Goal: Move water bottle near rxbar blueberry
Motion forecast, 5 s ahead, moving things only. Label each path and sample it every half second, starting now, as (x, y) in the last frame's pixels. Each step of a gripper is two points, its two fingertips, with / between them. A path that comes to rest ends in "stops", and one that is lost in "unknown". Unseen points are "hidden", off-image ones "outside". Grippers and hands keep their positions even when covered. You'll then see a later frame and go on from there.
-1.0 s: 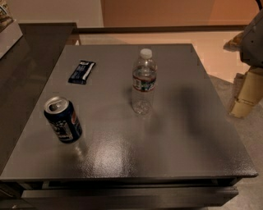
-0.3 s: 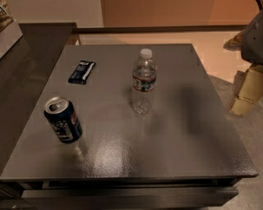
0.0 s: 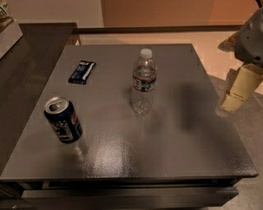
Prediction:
clear plastic water bottle: (144, 83) (144, 83) (144, 83) (144, 83) (144, 83) (144, 83) (142, 77) (139, 68) (136, 59) (130, 52) (122, 49)
robot gripper: (220, 113)/(219, 47) (198, 106)/(202, 44) (179, 100)/(186, 41) (161, 100)/(168, 43) (150, 99)/(156, 45) (143, 91)/(149, 56) (138, 81)/(144, 54) (135, 70)/(142, 45) (132, 59)/(139, 36) (125, 51)/(132, 30) (117, 46)/(123, 27)

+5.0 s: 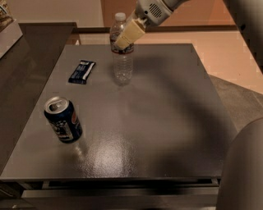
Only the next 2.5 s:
clear plastic water bottle: (122, 49) (116, 48) (109, 48) (103, 50) (99, 51) (97, 51)
robot gripper: (117, 46)/(123, 27) (109, 44)/(116, 26) (102, 44)/(109, 27) (95, 46)/(103, 28) (90, 48)/(98, 30) (88, 49)/(96, 31)

